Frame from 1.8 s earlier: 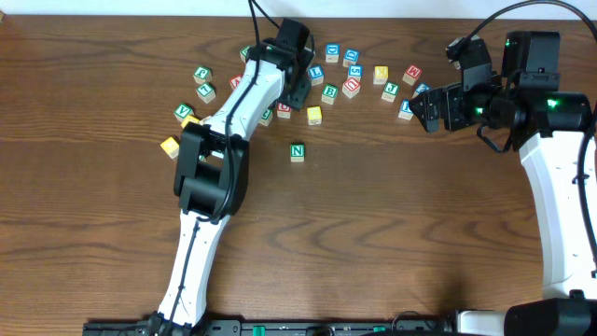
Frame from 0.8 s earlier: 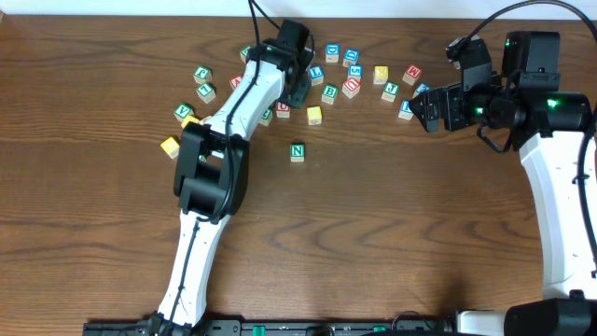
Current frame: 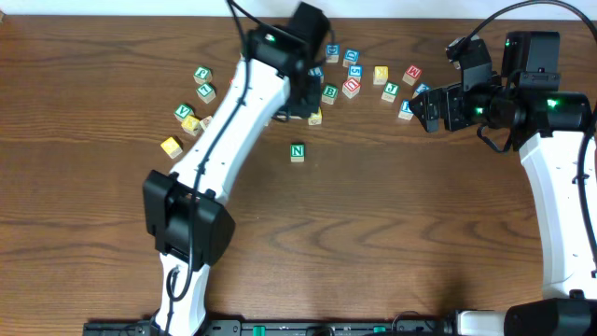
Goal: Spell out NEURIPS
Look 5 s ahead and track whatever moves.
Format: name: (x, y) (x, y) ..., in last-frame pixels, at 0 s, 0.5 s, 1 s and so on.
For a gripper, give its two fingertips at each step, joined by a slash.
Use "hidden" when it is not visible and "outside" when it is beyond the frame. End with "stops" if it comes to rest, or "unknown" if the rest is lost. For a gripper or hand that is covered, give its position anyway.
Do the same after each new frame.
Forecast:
robot's left gripper: (293, 107)/(306, 108) (307, 139)/(319, 140) (311, 143)/(322, 143) (324, 149)/(336, 150) (322, 150)/(333, 151) (320, 154)/(331, 154) (315, 154)/(336, 155) (315, 152)/(337, 152) (318, 130)/(340, 132) (282, 114)/(306, 115) (248, 112)/(271, 114)

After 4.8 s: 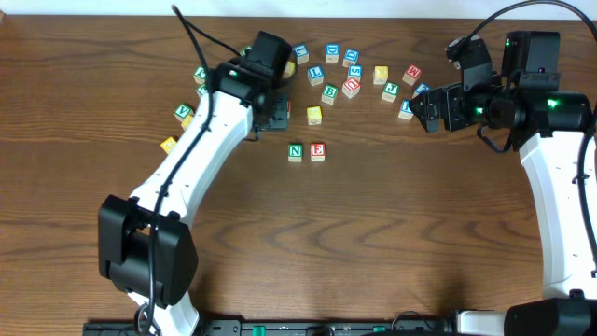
robot's left gripper: (256, 115)/(280, 117) (243, 109)/(267, 112) (243, 105)/(271, 108) (243, 105)/(271, 108) (243, 104)/(271, 107) (243, 104)/(271, 107) (245, 96)/(274, 99) (247, 90)/(276, 92) (247, 90)/(276, 92) (245, 96)/(274, 98) (245, 96)/(274, 98)

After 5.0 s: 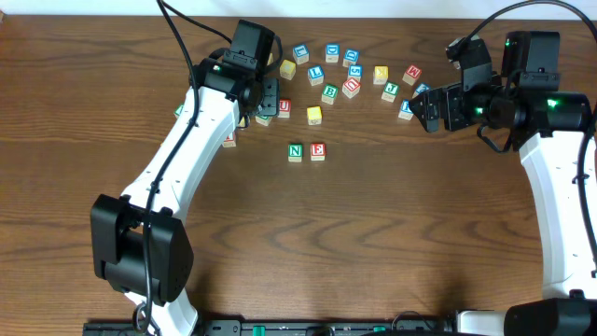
robot's left gripper: (245, 96)/(274, 98) (245, 95)/(274, 98) (244, 94)/(272, 95) (226, 98)/(254, 98) (225, 100)/(253, 101) (225, 102)/(254, 102) (225, 103)/(253, 103) (245, 93)/(273, 95) (282, 94)/(307, 97) (281, 99)/(303, 101) (279, 104)/(297, 105)

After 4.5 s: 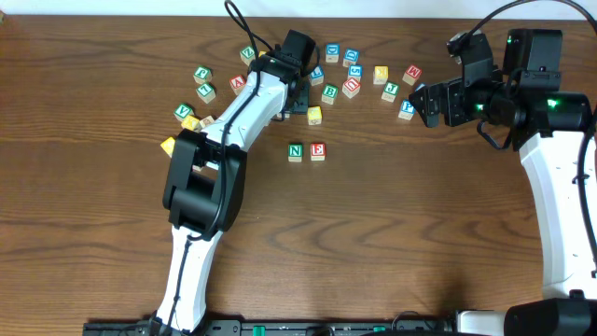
red U block: (284, 108) (283, 108) (288, 111) (301, 119) (314, 127) (325, 137) (336, 147) (335, 148) (332, 148) (329, 148) (326, 148)
robot's left gripper: (281, 99)/(303, 101) (279, 104)/(297, 105) (283, 104)/(294, 105) (283, 95)/(294, 95) (311, 118)/(323, 119) (337, 129)/(349, 129) (339, 144)/(350, 145) (338, 146)/(350, 146) (336, 146)/(347, 147) (332, 147)/(343, 148) (330, 146)/(341, 147)

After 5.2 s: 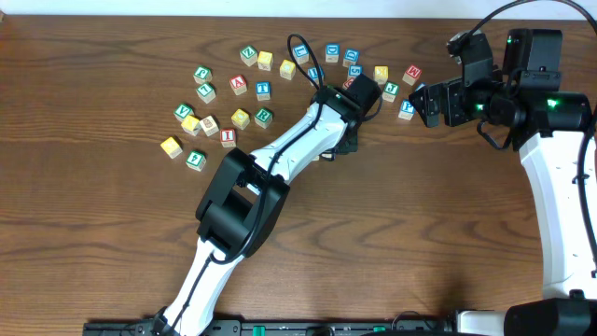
robot's left gripper: (330, 146)/(342, 146) (329, 149)/(340, 149) (326, 150)/(342, 150) (326, 149)/(342, 150) (323, 132)/(340, 133) (335, 132)/(340, 133) (344, 140)/(348, 140) (343, 146)/(347, 146) (340, 150)/(344, 150) (340, 150)/(344, 150) (336, 130)/(341, 130)

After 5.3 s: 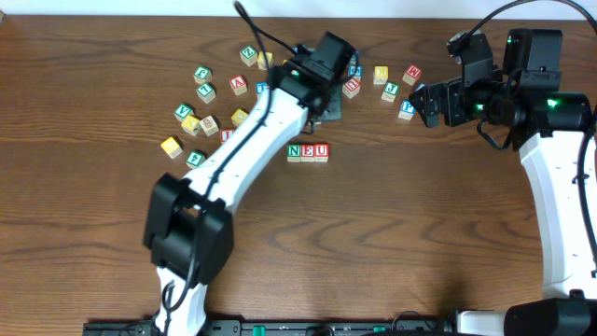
robot's left gripper: (318, 105)/(324, 105) (248, 101)/(254, 100) (219, 105)/(238, 103) (216, 105)/(240, 103) (211, 106)/(246, 103) (211, 101)/(248, 99) (212, 99)/(248, 97) (213, 95)/(249, 92) (214, 90)/(250, 89) stops
robot's right gripper: (411, 97)/(455, 84) (411, 97)/(455, 84) (411, 97)/(455, 84) (405, 97)/(446, 83) (377, 99)/(421, 88) (371, 96)/(416, 91) (352, 90)/(395, 86) (345, 91)/(388, 87) stops

